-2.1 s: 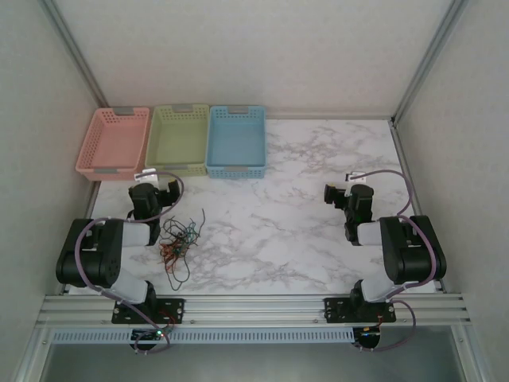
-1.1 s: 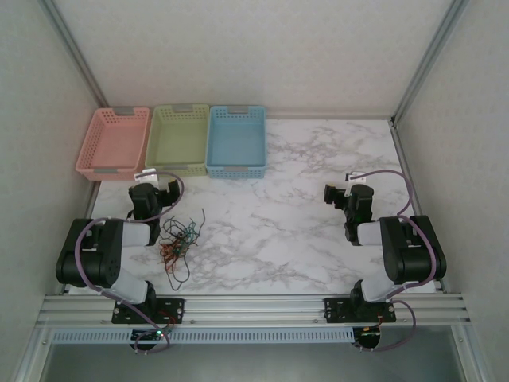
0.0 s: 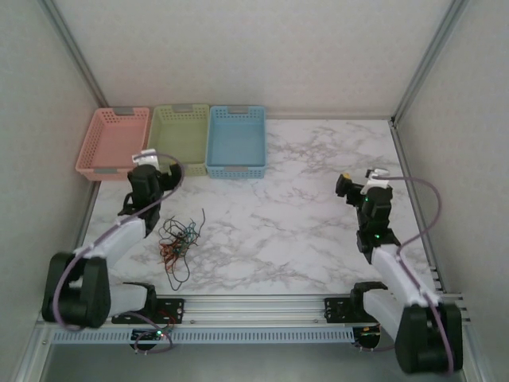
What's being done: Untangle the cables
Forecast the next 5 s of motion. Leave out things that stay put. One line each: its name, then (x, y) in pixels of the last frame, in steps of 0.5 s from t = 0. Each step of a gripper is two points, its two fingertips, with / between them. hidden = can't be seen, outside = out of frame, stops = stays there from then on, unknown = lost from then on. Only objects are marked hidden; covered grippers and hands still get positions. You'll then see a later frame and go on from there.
pink plastic basket: (114, 143) (114, 143) (114, 143) (115, 144) (123, 144) (149, 142) (176, 141) (185, 141) (189, 142) stops
green plastic basket: (178, 140) (178, 140) (178, 140) (178, 140) (184, 139) (207, 138) (234, 140) (243, 141) (248, 142) stops
blue plastic basket: (236, 142) (236, 142) (236, 142) (236, 142) (242, 141) (265, 139) (292, 138) (302, 138) (306, 138) stops
robot's left gripper: (139, 171)/(168, 164) (128, 142)/(154, 126) (125, 137)/(146, 125) (135, 147)/(155, 137) (149, 145)/(158, 141) (178, 143)/(181, 142) (204, 141)/(209, 141) (211, 143)/(215, 143) (217, 147)/(225, 146) (206, 127)/(223, 124) (167, 161)/(186, 155)
robot's right gripper: (347, 175)/(376, 182) (353, 199)/(378, 213) (349, 202)/(373, 215) (349, 203)/(373, 216) (349, 204)/(373, 217) (349, 203)/(373, 217) (349, 204)/(374, 218) (349, 204)/(374, 218) (350, 203)/(374, 217) (350, 203)/(374, 217) (342, 205)/(365, 217)

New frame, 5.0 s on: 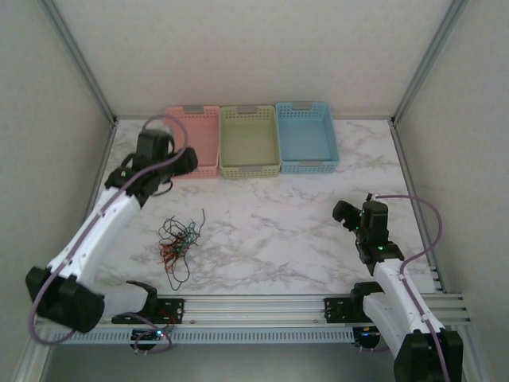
multicoloured cable bundle: (178, 247) (178, 247) (178, 247) (204, 244) (254, 234) (264, 230) stops
thin black cable: (180, 232) (180, 232) (180, 232) (202, 230) (258, 222) (274, 216) (272, 215) stops
robot's left gripper: (167, 160)/(186, 154) (143, 226)/(167, 208) (148, 256)/(172, 236) (195, 236)/(204, 231) (261, 217)/(263, 216) (243, 211)/(266, 210) (226, 222)/(243, 222) (230, 223)/(244, 222) (225, 222)/(240, 221) (225, 223)/(240, 222) (231, 222)/(249, 221)
robot's right gripper: (342, 205)/(365, 217) (318, 195)/(339, 202) (320, 200)/(342, 207) (321, 200)/(343, 208) (322, 201)/(345, 209) (315, 204)/(337, 211) (289, 210)/(303, 212) (266, 200)/(276, 203) (268, 204)/(278, 207) (272, 207)/(272, 207) (272, 208)/(272, 208)

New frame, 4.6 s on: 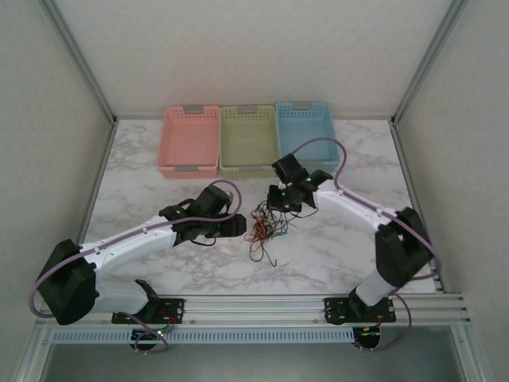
thin black cable: (269, 213) (269, 215) (269, 216) (270, 217) (271, 218) (273, 216) (274, 213) (277, 211) stops
robot's left gripper: (226, 224)/(241, 222) (233, 220)/(252, 220) (246, 205)/(261, 204) (250, 210)/(260, 209) (251, 212)/(252, 212) (243, 215)/(243, 215) (235, 214)/(235, 214) (227, 216)/(238, 215) (234, 197)/(250, 195) (240, 208)/(258, 205) (250, 217)/(270, 213)
robot's right gripper: (272, 205)/(272, 205) (272, 208)/(272, 208) (272, 209)/(272, 209) (272, 209)/(272, 209) (276, 208)/(276, 208) (309, 204)/(309, 204) (318, 201)/(318, 201) (314, 202)/(314, 202) (307, 199)/(307, 199) stops

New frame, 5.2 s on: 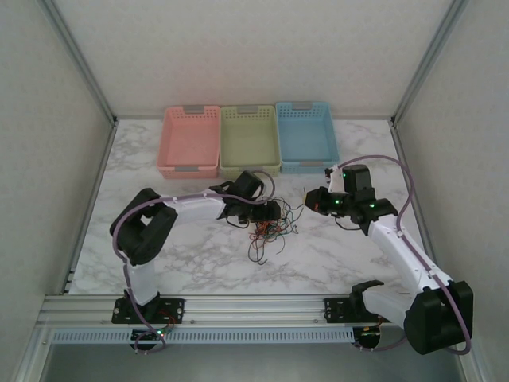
multicoloured cable bundle: (267, 229) (266, 229) (253, 231) (240, 233) (236, 235) (238, 237) stops
thin black cable: (279, 210) (280, 211) (269, 214) (258, 217) (256, 219) (259, 219) (262, 219) (263, 218) (263, 217) (264, 216) (266, 211)
robot's left gripper: (256, 216)/(276, 213) (260, 214)/(268, 214) (252, 209)/(254, 209) (237, 201)/(239, 202) (227, 209)/(228, 210) (232, 212)/(233, 212) stops
robot's right gripper: (304, 200)/(304, 200) (304, 199)/(304, 199) (309, 203)/(309, 203) (323, 194)/(323, 194) (322, 182)/(327, 182) (280, 204)/(291, 206) (263, 204)/(272, 206) (259, 210)/(269, 211) (261, 216)/(267, 216) (265, 215)/(265, 215) (284, 210)/(284, 210)

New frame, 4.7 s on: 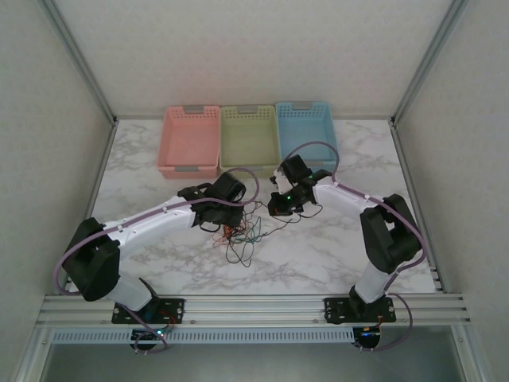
thin black cable: (264, 216) (267, 208) (271, 200) (272, 222) (275, 219) (275, 217) (275, 216) (275, 217) (276, 215) (285, 204) (307, 187)
robot's left gripper: (232, 212)/(234, 212) (231, 212)/(233, 212) (227, 218)/(229, 218) (222, 221)/(224, 221) stops
robot's right gripper: (271, 213)/(271, 213) (291, 205)/(291, 205) (296, 200)/(296, 200) (319, 199)/(319, 199) (305, 199)/(313, 200) (281, 211)/(291, 211) (277, 210)/(286, 210) (277, 211)/(286, 210) (285, 215)/(285, 215) (303, 200)/(303, 200) (345, 185)/(345, 185)

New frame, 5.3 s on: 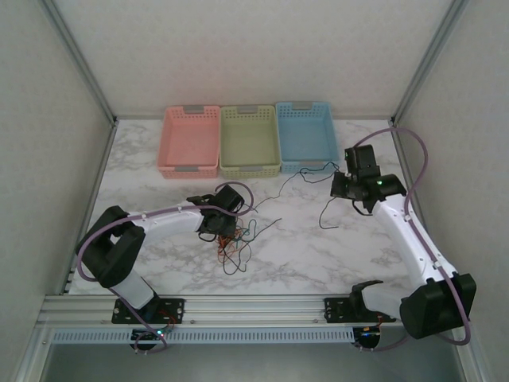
thin black cable: (307, 185) (300, 183) (297, 188) (294, 192) (292, 195) (292, 194) (295, 192) (301, 187) (297, 181) (279, 187) (278, 186)
robot's left gripper: (222, 224)/(224, 224) (222, 224)/(224, 224) (216, 218)/(235, 220) (235, 191)/(254, 198) (255, 185)/(269, 198) (265, 181)/(271, 186) (252, 184)/(253, 184) (221, 214)/(228, 216) (226, 204)/(242, 210) (245, 178)/(263, 181) (258, 171)/(267, 171)
robot's right gripper: (343, 184)/(343, 184) (332, 184)/(332, 184) (327, 192)/(327, 192) (321, 194)/(321, 194) (316, 193)/(316, 193) (314, 194)/(314, 194) (321, 192)/(321, 192) (320, 189)/(320, 189) (313, 183)/(313, 183) (294, 188)/(294, 188) (287, 189)/(287, 189)

